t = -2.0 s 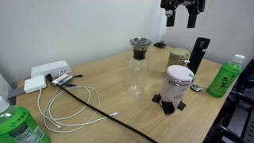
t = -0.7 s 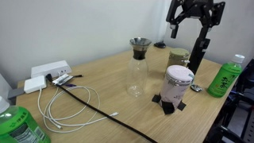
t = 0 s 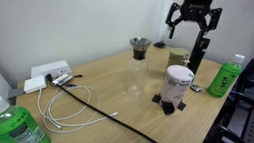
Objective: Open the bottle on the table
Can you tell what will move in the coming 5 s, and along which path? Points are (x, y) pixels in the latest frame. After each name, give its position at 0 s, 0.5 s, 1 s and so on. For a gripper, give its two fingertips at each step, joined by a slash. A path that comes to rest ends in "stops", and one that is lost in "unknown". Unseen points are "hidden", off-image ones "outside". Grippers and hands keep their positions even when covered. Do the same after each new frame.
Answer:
gripper: (196, 43)/(171, 39) (203, 58)/(177, 52) (203, 60)/(177, 53) (203, 60)/(177, 54) (200, 63)/(176, 56) (198, 68)/(175, 60) (196, 71)/(173, 62) (195, 71)/(173, 62) (194, 73)/(174, 64) (186, 72)/(178, 68) (185, 72)/(180, 70)

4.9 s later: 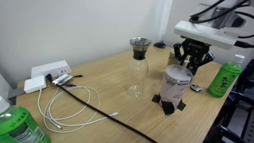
pink canister lid: (179, 73) (180, 74) (180, 74) (181, 74) (181, 73) (181, 73) (180, 72) (181, 72) (181, 71) (181, 70) (181, 69)
gripper: (185, 72)/(180, 69) (186, 72)/(180, 70) (187, 73)/(181, 70) (187, 73)/(182, 71) (187, 72)/(182, 70) (187, 70)/(182, 68) (186, 69)/(181, 67) (187, 68)/(181, 66) (187, 67)/(181, 65) (187, 66)/(181, 64) (187, 63)/(182, 61)

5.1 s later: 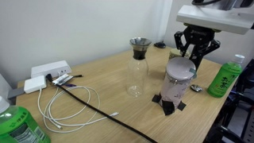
gripper: (187, 62)/(182, 60) (188, 60)/(182, 58) (188, 60)/(182, 58) (188, 59)/(182, 57) (188, 60)/(183, 58) (188, 60)/(182, 58) (188, 60)/(182, 58) (188, 60)/(182, 58) (188, 60)/(182, 58) (188, 58)/(182, 56) (189, 57)/(183, 55)

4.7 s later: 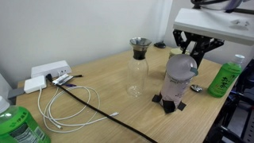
pink canister lid: (181, 68) (181, 68) (181, 69) (181, 70) (181, 70) (180, 70) (180, 71) stops
gripper: (188, 57)/(182, 55) (189, 57)/(182, 55) (188, 56)/(182, 54) (188, 55)/(181, 53) (188, 54)/(181, 52) (187, 54)/(180, 52) (186, 54)/(179, 52) (185, 54)/(178, 52) (184, 55)/(177, 53) (183, 54)/(176, 52) (181, 49)/(174, 47)

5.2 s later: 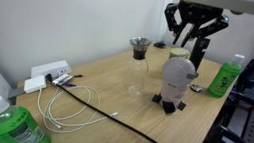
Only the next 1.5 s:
gripper: (181, 44)/(174, 42) (185, 32)/(179, 30) (203, 42)/(198, 40) (216, 48)/(204, 43)

